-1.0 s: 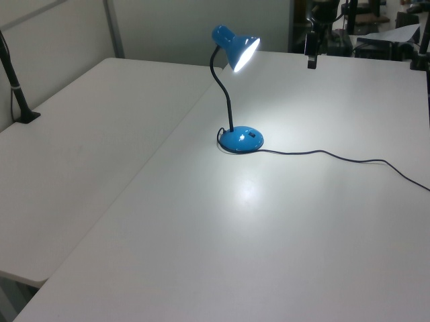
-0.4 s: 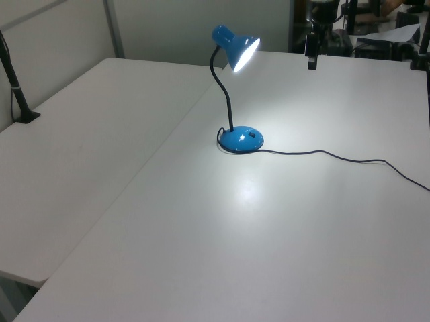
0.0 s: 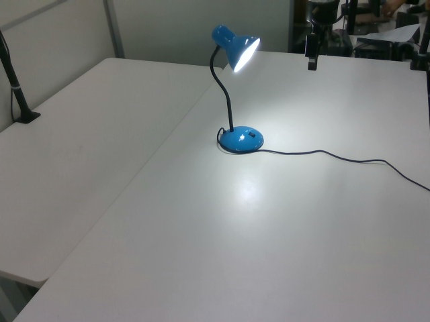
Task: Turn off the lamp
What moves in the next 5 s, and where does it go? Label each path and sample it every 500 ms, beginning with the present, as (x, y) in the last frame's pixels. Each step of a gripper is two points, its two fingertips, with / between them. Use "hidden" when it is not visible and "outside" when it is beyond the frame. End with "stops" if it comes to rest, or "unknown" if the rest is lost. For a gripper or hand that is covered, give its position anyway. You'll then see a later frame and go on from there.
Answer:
gripper: (322, 55)/(312, 70) (320, 60)/(314, 70) (317, 68)/(317, 68) (307, 74)/(307, 74) (276, 104)/(276, 105) (261, 125)/(261, 125) (254, 132)/(254, 132) (254, 135)/(253, 136) (261, 141)/(261, 141) (289, 121)/(289, 121) (310, 81)/(308, 87)

